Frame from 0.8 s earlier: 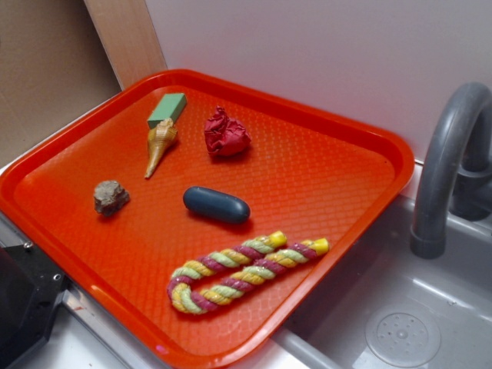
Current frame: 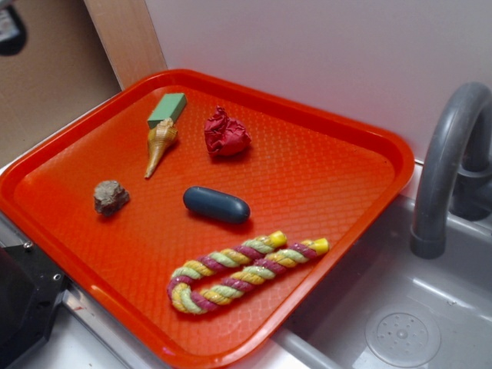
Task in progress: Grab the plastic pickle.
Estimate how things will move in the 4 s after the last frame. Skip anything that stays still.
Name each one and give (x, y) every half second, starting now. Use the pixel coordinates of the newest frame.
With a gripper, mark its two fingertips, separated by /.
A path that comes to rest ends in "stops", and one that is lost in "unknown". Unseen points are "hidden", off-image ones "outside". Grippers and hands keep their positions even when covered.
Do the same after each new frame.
dark green plastic pickle: (216, 205) (216, 205) (216, 205) (216, 205) (216, 205) (216, 205) (189, 147) (155, 74) (121, 2)
robot's right gripper: outside/(26, 42) outside/(137, 24) (209, 66)/(189, 110) (215, 137)/(188, 182) (231, 155)/(211, 204) (233, 189)/(210, 233) (230, 197)/(216, 226) (216, 116)/(222, 141) outside

